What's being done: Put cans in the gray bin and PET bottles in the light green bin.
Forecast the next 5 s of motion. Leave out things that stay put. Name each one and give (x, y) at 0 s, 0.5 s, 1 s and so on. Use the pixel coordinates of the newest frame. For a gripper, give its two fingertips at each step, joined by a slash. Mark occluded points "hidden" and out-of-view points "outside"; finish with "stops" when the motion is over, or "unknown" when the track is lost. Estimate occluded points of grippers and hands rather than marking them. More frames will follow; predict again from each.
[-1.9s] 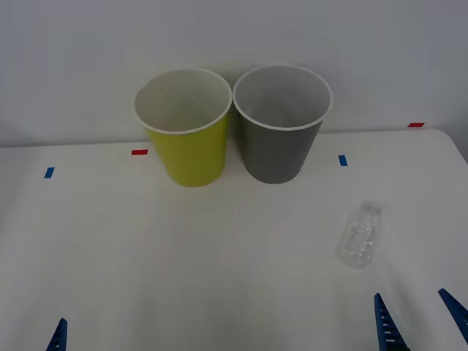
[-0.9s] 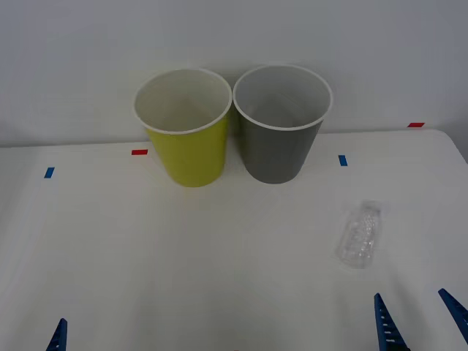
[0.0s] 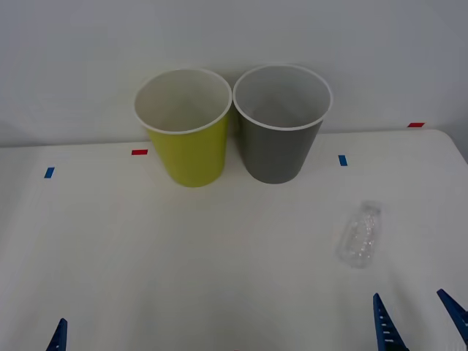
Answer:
robot's right gripper: (378, 301)/(437, 296) (372, 300)/(430, 294) (369, 277)/(427, 274) (377, 251)/(434, 260) (370, 235)/(426, 248) (357, 232)/(408, 244) (371, 228)/(420, 248) (368, 219)/(413, 244) (365, 216)/(411, 237) (353, 214)/(396, 234) (346, 220)/(388, 239)

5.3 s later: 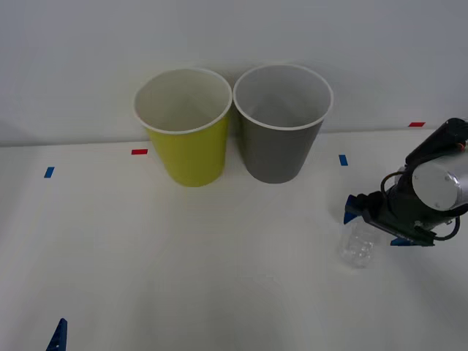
clear plastic bottle: (361, 235) (363, 235) (364, 235) (365, 234) (367, 228) (374, 221) (389, 212) (391, 173) (381, 139) (363, 119) (327, 77)
robot's right gripper: (347, 221)/(390, 241) (340, 224)/(383, 245) (344, 225)/(382, 243) (361, 231)/(367, 234) (362, 228)/(364, 229) (363, 222)/(365, 222) (379, 211)/(381, 211) (381, 174)/(383, 174) (368, 129)/(370, 129) (365, 125)/(367, 125) (312, 67)/(314, 67)

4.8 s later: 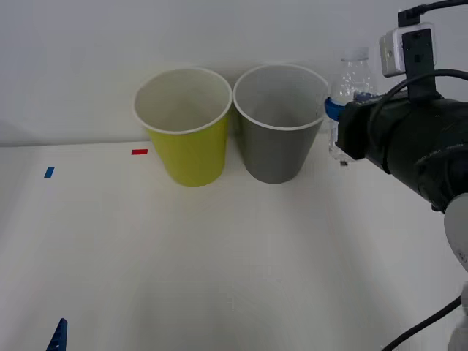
clear plastic bottle: (352, 108) (295, 55) (245, 32) (204, 25) (181, 34) (169, 41) (167, 56) hidden hidden hidden (195, 141)
robot's right gripper: (338, 99)/(340, 98) (272, 29)/(274, 29) (222, 13)/(224, 12) (185, 14)/(187, 13) (164, 26)/(166, 25) (153, 37)/(154, 37) (145, 41)/(155, 36) (126, 48)/(171, 26) (126, 48)/(172, 26) (136, 36)/(190, 11) (212, 37)/(268, 17)

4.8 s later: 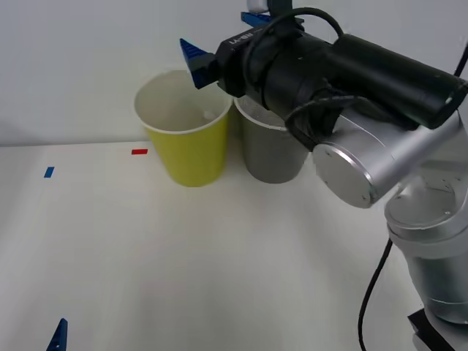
robot's right gripper: (187, 41)/(243, 17) (254, 33)/(311, 18) (332, 57)/(389, 46) (379, 95)/(439, 84) (394, 148)/(454, 138) (393, 187)/(454, 176) (397, 228)/(459, 216) (396, 266)/(455, 255) (395, 280)/(454, 268) (396, 285)/(456, 272) (396, 285)/(456, 273)

